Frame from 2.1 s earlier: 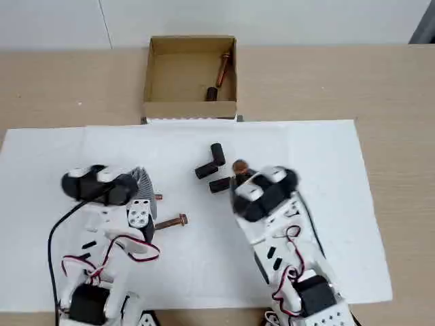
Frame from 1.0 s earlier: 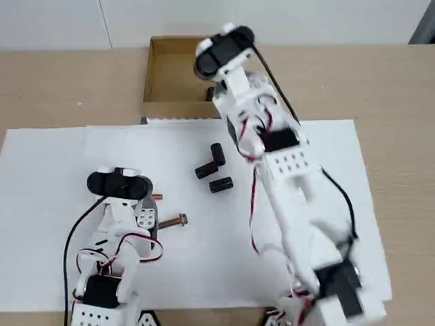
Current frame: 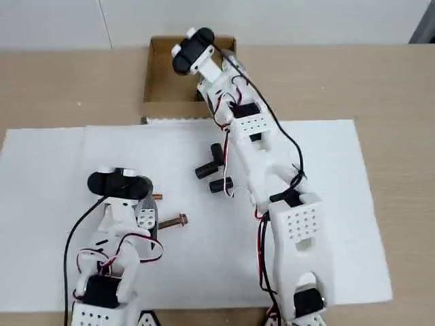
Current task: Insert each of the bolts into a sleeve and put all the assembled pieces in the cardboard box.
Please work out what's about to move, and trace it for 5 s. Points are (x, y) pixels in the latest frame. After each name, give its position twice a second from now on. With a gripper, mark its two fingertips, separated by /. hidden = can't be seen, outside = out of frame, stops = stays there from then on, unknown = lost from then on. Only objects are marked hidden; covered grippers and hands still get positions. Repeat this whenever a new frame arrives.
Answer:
black sleeve: (200, 95) (182, 96) (162, 96) (154, 96) stops
left gripper: (143, 177)/(148, 178) (143, 177)/(148, 178) (143, 177)/(148, 178) (143, 177)/(148, 178) (142, 178)/(146, 178) (133, 180)/(138, 181) (124, 182)/(129, 183) (121, 181)/(127, 182) (123, 178)/(129, 179) (125, 175)/(131, 176) (117, 172)/(122, 174)
right gripper: (201, 79)/(229, 60) (209, 84)/(233, 71) (215, 105)/(239, 96) (216, 146)/(239, 138) (220, 171)/(232, 154) (219, 179)/(229, 164) (219, 187)/(226, 174) (230, 186)/(238, 175) (251, 179)/(260, 169) (271, 172)/(281, 162) (305, 201)/(316, 192)

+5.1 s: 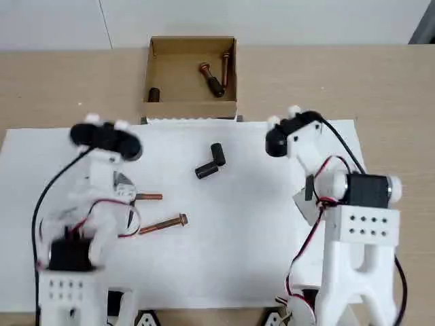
black sleeve: hidden hidden hidden hidden hidden hidden (310, 200) hidden (248, 189) (234, 195) (219, 200)
copper bolt: (164, 224) (164, 224) hidden hidden hidden hidden (181, 177) (177, 175) (178, 182) (179, 181) (180, 178)
left gripper: (115, 172)/(120, 173) (142, 198)/(148, 202) (151, 206)/(158, 217) (156, 210)/(163, 223) (160, 211)/(165, 223) (170, 189)/(177, 199) (180, 170)/(188, 177) (174, 169)/(185, 172) (168, 173)/(183, 173) (165, 173)/(182, 169) (165, 172)/(182, 166)
right gripper: (313, 209)/(324, 200) (310, 221)/(322, 213) (309, 221)/(321, 212) (309, 220)/(320, 211) (309, 220)/(320, 211) (307, 214)/(320, 207) (302, 203)/(317, 198) (297, 203)/(313, 198) (252, 194)/(267, 188) (227, 199)/(242, 190) (212, 205)/(226, 195)

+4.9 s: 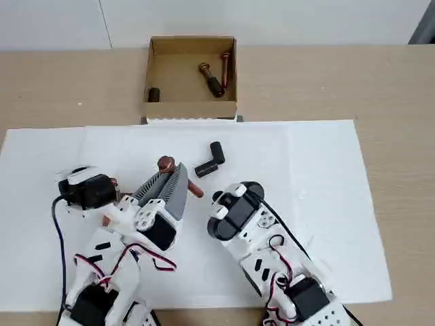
black sleeve: (220, 200) (212, 199) (212, 200) hidden hidden hidden (250, 182) (246, 151) (235, 119) hidden hidden
copper bolt: (179, 177) (184, 181) (192, 181) (204, 199) (211, 204) (231, 195) (249, 182) (255, 173) hidden hidden hidden
left gripper: (164, 171)/(181, 165) (168, 174)/(184, 168) (179, 175)/(195, 170) (191, 191)/(206, 193) (189, 188)/(212, 200) (164, 174)/(177, 181) (142, 173)/(148, 174) (138, 184)/(144, 185) (139, 184)/(145, 186) stops
right gripper: (213, 205)/(228, 196) (205, 204)/(220, 193) (205, 204)/(220, 194) (205, 207)/(220, 196) (205, 207)/(220, 196) (224, 198)/(240, 189) (241, 186)/(258, 179) (237, 155)/(254, 149) (218, 108)/(234, 103) (200, 75)/(213, 69) (190, 77)/(205, 68)

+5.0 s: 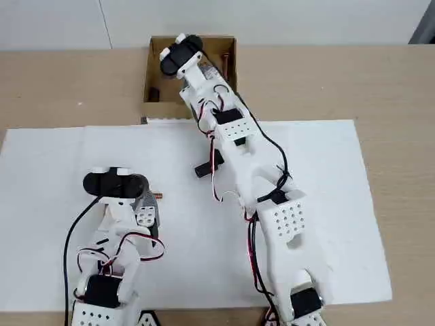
left gripper: (141, 185)/(148, 187) (141, 185)/(148, 187) (141, 185)/(148, 187) (141, 185)/(148, 187) (141, 185)/(148, 187) (141, 185)/(148, 187) (141, 185)/(148, 187) (141, 185)/(148, 187) (141, 186)/(147, 187) (134, 187)/(140, 188) (105, 180)/(112, 181)
right gripper: (190, 77)/(205, 68) (185, 71)/(209, 56) (194, 84)/(218, 70) (208, 120)/(230, 110) (208, 150)/(231, 144) (207, 154)/(228, 149) (207, 155)/(221, 151) (205, 151)/(220, 147) (230, 134)/(245, 130) (272, 160)/(287, 157) (290, 198)/(306, 195)

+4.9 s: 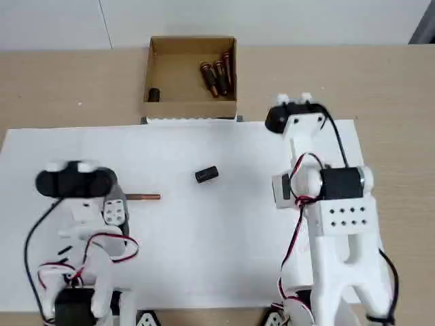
black sleeve: hidden (300, 196) (314, 198) (314, 193) (313, 191) (313, 191) (313, 191) (313, 191) (316, 187) hidden (267, 177)
copper bolt: hidden (107, 203) (107, 203) (107, 203) (107, 203) (107, 203) (103, 202) (103, 201) (106, 188) (118, 164) (124, 158)
left gripper: (109, 181)/(116, 182) (87, 179)/(97, 179) (80, 189)/(101, 186) (86, 196)/(109, 193) (90, 202)/(114, 200) (92, 193)/(113, 192) (97, 192)/(109, 194) (99, 190)/(110, 193) (104, 174)/(115, 177) (114, 154)/(127, 156) (115, 147)/(129, 144)
right gripper: (290, 198)/(305, 195) (291, 201)/(307, 198) (305, 203)/(322, 202) (305, 197)/(322, 196) (304, 193)/(322, 192) (304, 193)/(322, 192) (304, 193)/(322, 192) (304, 193)/(322, 192) (306, 187)/(324, 187) (305, 189)/(323, 188) (268, 183)/(285, 177)

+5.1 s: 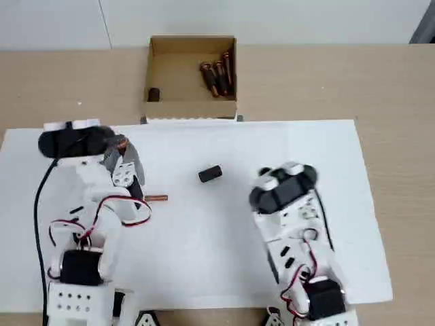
black sleeve: (267, 177) (213, 191) (206, 197) (207, 197) (206, 197) (205, 196) (204, 199) (207, 198) (231, 181) (232, 127) (220, 62)
copper bolt: (125, 158) (168, 173) (181, 170) (188, 176) (200, 191) (203, 194) (203, 199) (206, 198) (230, 180) (235, 141) hidden
left gripper: (115, 147)/(129, 143) (154, 165)/(171, 160) (165, 163)/(182, 156) (172, 166)/(188, 162) (187, 182)/(202, 181) (190, 185)/(212, 194) (186, 177)/(213, 186) (170, 162)/(175, 164) (145, 173)/(150, 174) (144, 175)/(150, 176) (141, 177)/(147, 178)
right gripper: (259, 181)/(275, 174) (205, 194)/(222, 185) (197, 200)/(213, 190) (197, 200)/(213, 190) (198, 202)/(214, 190) (198, 202)/(214, 190) (198, 203)/(214, 192) (198, 202)/(215, 190) (221, 183)/(239, 173) (223, 130)/(240, 122) (211, 67)/(227, 59)

